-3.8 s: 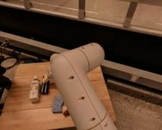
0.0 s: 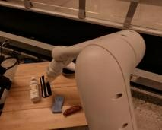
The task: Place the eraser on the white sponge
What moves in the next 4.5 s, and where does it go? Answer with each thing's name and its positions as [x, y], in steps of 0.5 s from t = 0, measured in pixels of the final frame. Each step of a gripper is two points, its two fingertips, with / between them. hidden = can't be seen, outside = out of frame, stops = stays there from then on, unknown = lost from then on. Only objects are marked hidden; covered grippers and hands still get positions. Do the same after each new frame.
black striped eraser: [46, 87] [46, 89] [49, 90] [55, 93] [55, 94] [54, 96] [54, 97] [54, 98] [53, 98] [53, 100]
robot's right gripper: [47, 82]/[48, 82] [46, 85]/[47, 85] [47, 86]/[48, 86] [55, 89]/[56, 89] [54, 91]/[55, 91] [55, 92]/[56, 92] [54, 93]/[55, 93] [54, 94]/[55, 93] [50, 95]/[57, 94] [45, 95]/[61, 93]

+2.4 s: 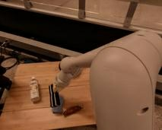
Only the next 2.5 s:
black striped eraser: [54, 96] [53, 96] [54, 98] [53, 98] [53, 99] [53, 100]
robot's right gripper: [55, 92]/[56, 92] [53, 93]/[55, 92] [54, 94]/[56, 93] [52, 94]/[57, 94] [46, 95]/[61, 93] [45, 96]/[61, 93]

